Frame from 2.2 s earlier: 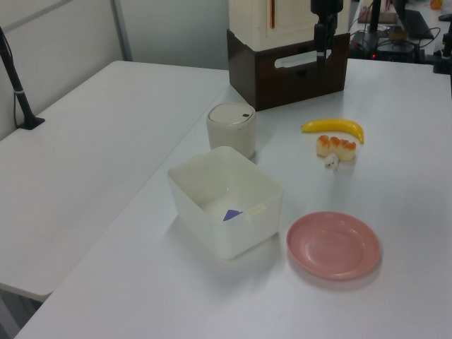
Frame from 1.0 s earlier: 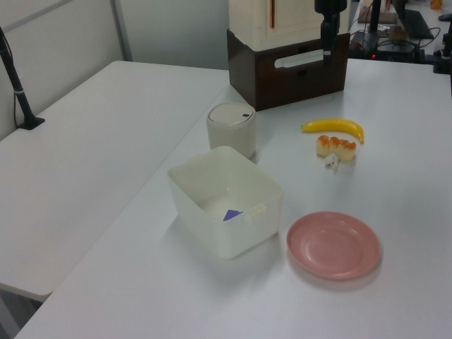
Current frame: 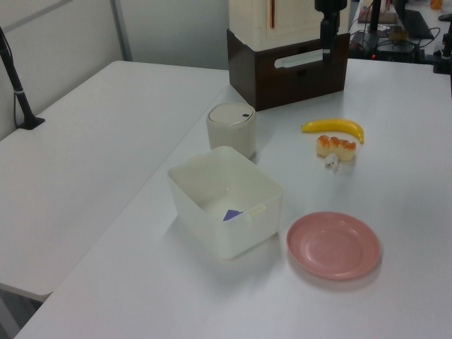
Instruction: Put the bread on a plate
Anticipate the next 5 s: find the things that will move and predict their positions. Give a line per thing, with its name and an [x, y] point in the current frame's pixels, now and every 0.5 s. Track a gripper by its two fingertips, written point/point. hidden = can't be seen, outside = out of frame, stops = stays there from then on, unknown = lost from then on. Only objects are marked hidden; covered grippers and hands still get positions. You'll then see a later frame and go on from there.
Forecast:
bread roll with orange top: [336, 148] [336, 148] [336, 148] [336, 148] [336, 148] [336, 148] [336, 148] [336, 148] [337, 147] [335, 148] [329, 142]
gripper: [333, 49]/[328, 63] [333, 49]/[328, 63] [335, 50]/[329, 64] [340, 82]/[334, 96] [342, 99]/[337, 114] [344, 119]/[339, 134] [345, 134]/[339, 149] [344, 136]/[339, 151] [342, 148]/[340, 155] [342, 148]/[340, 154] [333, 140]/[330, 146]

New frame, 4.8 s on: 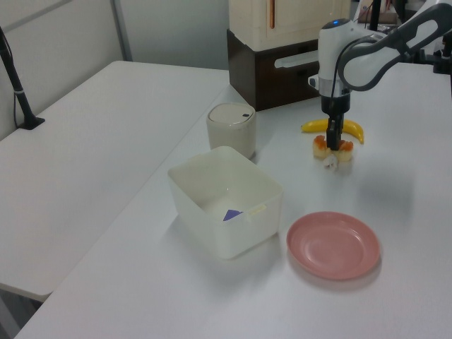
bread roll with orange top: [333, 148] [324, 132] [319, 143] [318, 165] [326, 193] [339, 218] [343, 227] [335, 233] stops
gripper: [338, 147]/[336, 153] [329, 128]/[326, 134] [324, 137]/[322, 144] [317, 158]/[318, 166] [328, 186]/[331, 195] [339, 212]/[344, 222] [337, 205]/[347, 225] [331, 184]/[338, 204] [317, 111]/[313, 128] [320, 70]/[310, 85] [322, 55]/[310, 68]

